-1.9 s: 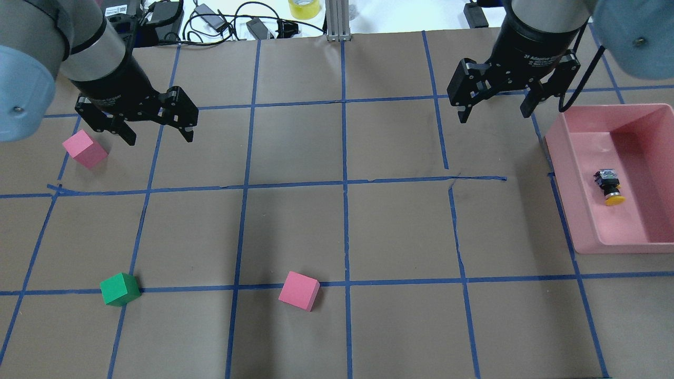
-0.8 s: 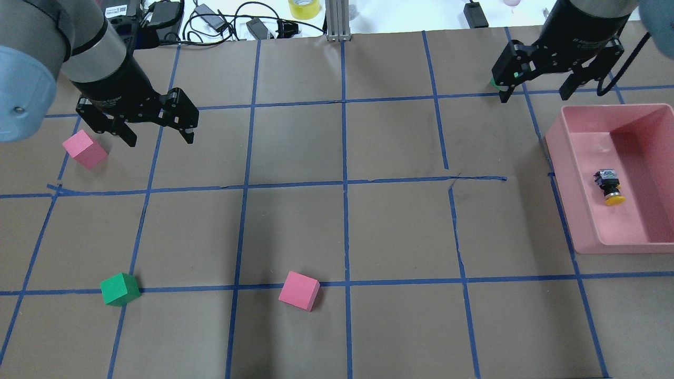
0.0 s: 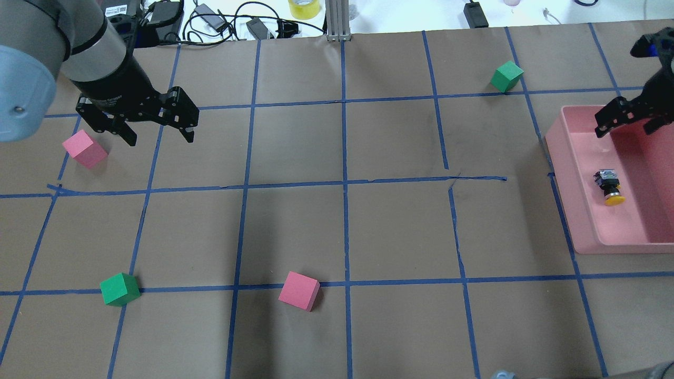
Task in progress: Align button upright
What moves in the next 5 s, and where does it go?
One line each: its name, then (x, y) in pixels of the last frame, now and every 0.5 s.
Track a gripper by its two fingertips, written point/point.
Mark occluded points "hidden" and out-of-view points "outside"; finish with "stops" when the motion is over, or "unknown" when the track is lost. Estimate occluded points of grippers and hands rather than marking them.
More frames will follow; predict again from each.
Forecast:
yellow-capped black push button: (609, 186) (609, 186) (609, 186) (609, 186) (610, 186) (614, 183) (623, 161) (594, 132) (503, 116) (410, 146) (345, 169)
robot's right gripper: (600, 130)/(646, 127) (600, 163)/(642, 161) (595, 172)/(634, 168) (593, 179)/(632, 174) (592, 180)/(629, 176) (603, 180)/(620, 177) (618, 158)/(636, 155) (577, 110)/(597, 105) (463, 114)/(482, 110) (363, 144)/(381, 141) (330, 166)/(346, 163)

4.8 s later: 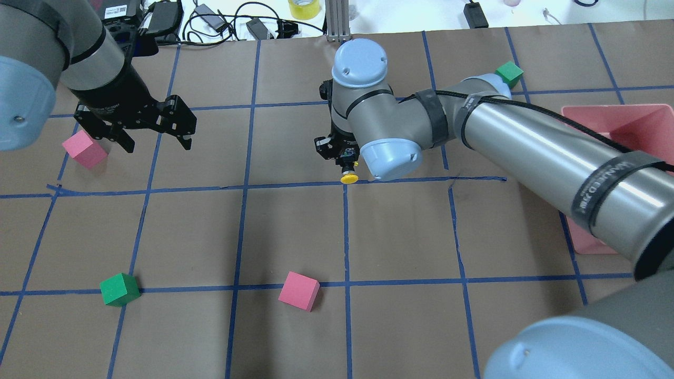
yellow-capped black push button: (348, 166) (339, 175) (337, 180) stops
robot's left gripper: (135, 148)/(187, 145) (135, 148)/(188, 145) (134, 146)/(187, 143) (130, 140)/(183, 137) (146, 144)/(196, 141) (217, 152)/(260, 151) (269, 169)/(308, 167) (292, 177)/(329, 175) (307, 183)/(342, 180) (315, 184)/(346, 181) (328, 188)/(341, 186)
robot's right gripper: (335, 162)/(351, 160) (329, 171)/(344, 168) (326, 172)/(347, 167) (342, 143)/(380, 133) (442, 109)/(487, 101) (468, 84)/(523, 76) (449, 97)/(504, 87) (446, 109)/(499, 99) (445, 112)/(498, 103) stops

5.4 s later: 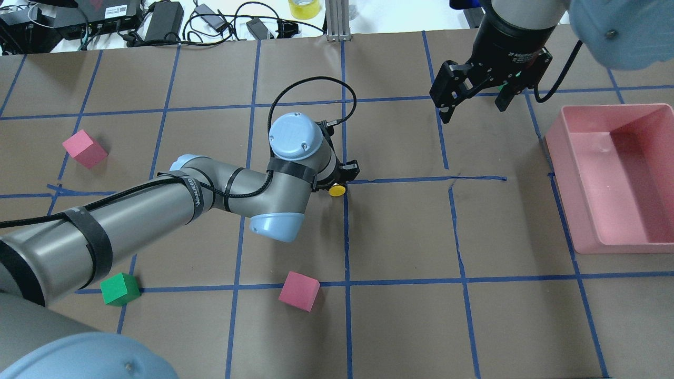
yellow-capped black push button: (336, 179) (348, 173) (354, 173) (353, 175) (352, 177) (350, 178) (346, 179) stops
robot's left gripper: (330, 187)/(342, 183) (347, 178)/(356, 169) (354, 180)/(359, 168) (355, 180)/(358, 167) (356, 184)/(358, 172) (352, 187)/(355, 172) (335, 192)/(342, 159) (305, 171)/(314, 137) (242, 142)/(268, 113) (164, 100)/(207, 84) (122, 93)/(176, 86)
robot's right gripper: (445, 118)/(497, 108) (445, 118)/(497, 108) (446, 119)/(497, 109) (446, 120)/(497, 110) (445, 121)/(497, 110) (446, 121)/(497, 110) (445, 121)/(497, 110) (445, 121)/(497, 110) (445, 121)/(497, 110) (448, 112)/(500, 101) (461, 99)/(519, 92)

